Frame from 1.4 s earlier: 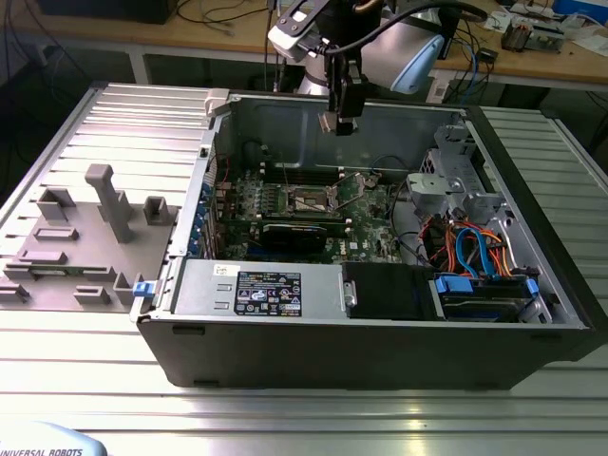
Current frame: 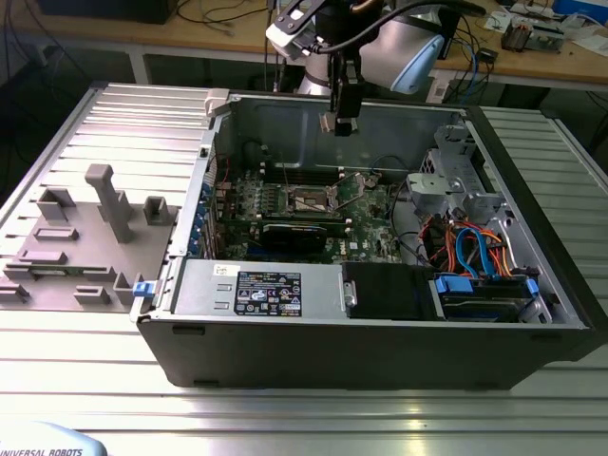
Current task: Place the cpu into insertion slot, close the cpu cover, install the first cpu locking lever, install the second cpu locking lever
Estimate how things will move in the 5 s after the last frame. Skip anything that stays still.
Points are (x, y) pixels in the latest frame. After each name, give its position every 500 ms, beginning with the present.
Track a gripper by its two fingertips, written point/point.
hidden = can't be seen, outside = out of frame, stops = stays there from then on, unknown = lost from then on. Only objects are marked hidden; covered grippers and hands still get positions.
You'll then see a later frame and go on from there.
square silver CPU: (338, 123) (338, 123) (337, 128) (335, 135) (335, 138) (334, 141) (333, 144) (333, 145) (333, 147) (332, 150) (331, 154)
gripper: (341, 134)/(337, 115) (341, 134)/(337, 116) (338, 139)/(334, 121) (336, 145)/(334, 127) (335, 151)/(333, 133) (335, 155)/(332, 137) (335, 156)/(332, 137) (334, 156)/(332, 138) (334, 158)/(332, 140) (334, 161)/(331, 143) (333, 164)/(331, 146)

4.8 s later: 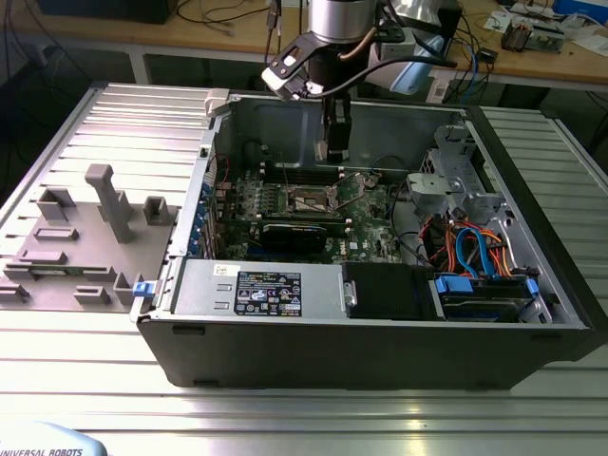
square silver CPU: (332, 151) (330, 156) (330, 160) (329, 161) (329, 162) (329, 163) (328, 164) (325, 170) (320, 175) (316, 180) (314, 184)
gripper: (333, 162)/(331, 144) (333, 167)/(330, 149) (331, 171)/(329, 153) (331, 172)/(329, 153) (331, 172)/(329, 153) (331, 172)/(329, 154) (330, 176)/(328, 158) (326, 182)/(325, 164) (321, 186)/(320, 168) (317, 192)/(316, 174) (316, 195)/(314, 177)

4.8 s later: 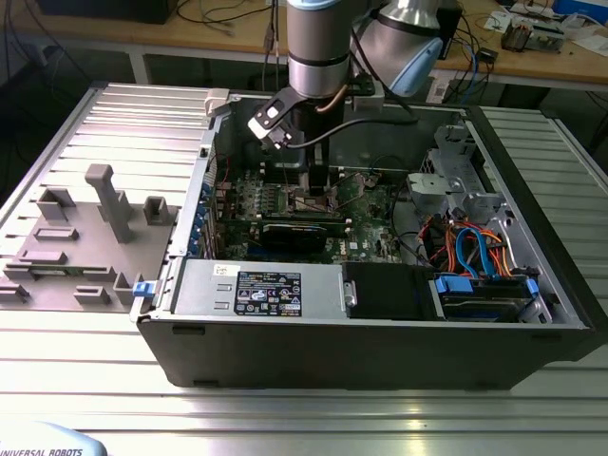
square silver CPU: (314, 182) (313, 186) (312, 190) (312, 194) stops
gripper: (316, 194)/(315, 176) (315, 197)/(314, 179) (314, 201)/(312, 183) (313, 205)/(312, 187) (312, 208)/(311, 190) stops

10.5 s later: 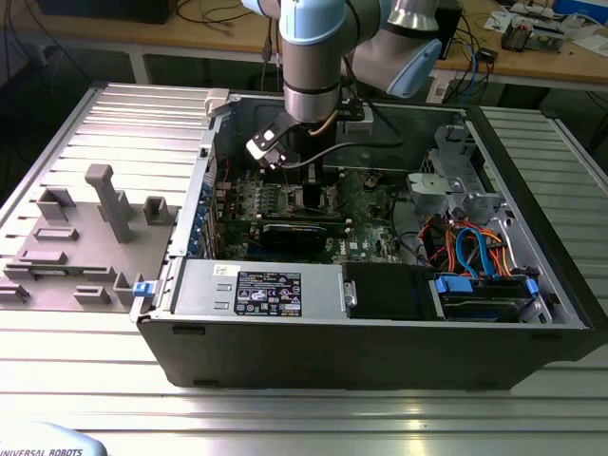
gripper: (311, 212)/(311, 192) (311, 210)/(311, 190) (311, 208)/(311, 188) (312, 205)/(311, 185) (312, 203)/(311, 183) (311, 201)/(311, 187) (311, 195)/(311, 193) stops

